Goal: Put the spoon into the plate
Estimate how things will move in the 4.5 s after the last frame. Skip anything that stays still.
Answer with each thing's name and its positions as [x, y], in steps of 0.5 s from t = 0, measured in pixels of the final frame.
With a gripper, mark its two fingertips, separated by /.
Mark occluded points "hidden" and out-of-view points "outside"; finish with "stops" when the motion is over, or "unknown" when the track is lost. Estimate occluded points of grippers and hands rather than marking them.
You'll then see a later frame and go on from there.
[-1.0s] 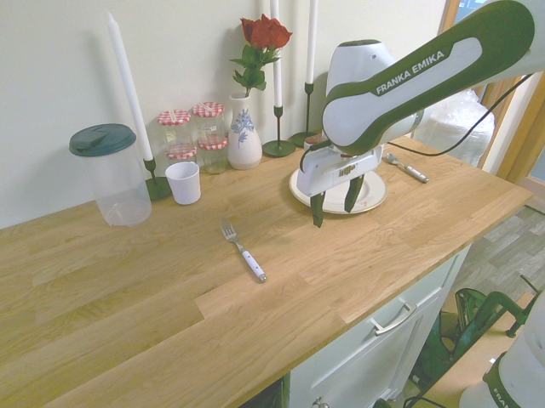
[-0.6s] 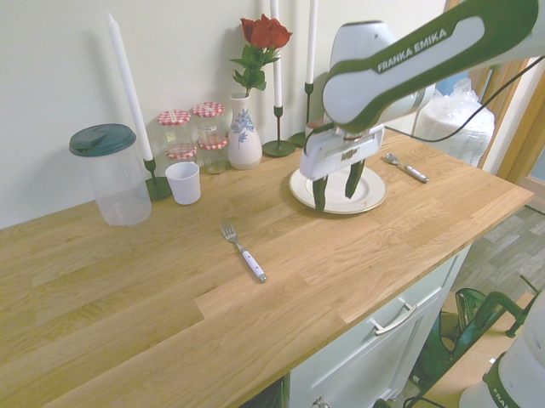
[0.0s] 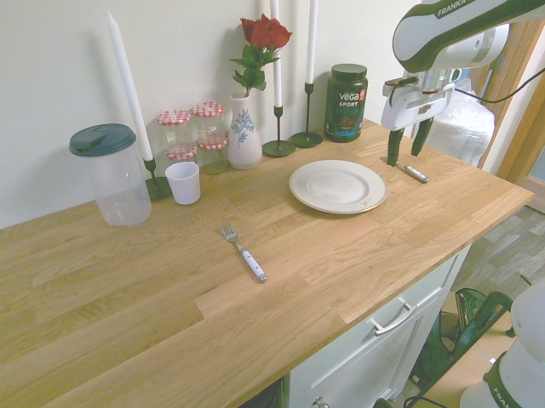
spoon with white handle: [407, 168] [407, 168] [407, 168] [407, 168] [406, 168] [402, 169] [399, 170] [386, 147] [368, 153] [349, 173]
robot gripper: [391, 165]/[414, 156] [405, 170]/[427, 161] [406, 170]/[429, 162] [405, 178]/[427, 172] [404, 178]/[419, 173] [408, 180]/[414, 178] [408, 180]/[414, 178] [396, 159]/[402, 157] [379, 166]/[385, 163] [360, 186]/[366, 183]

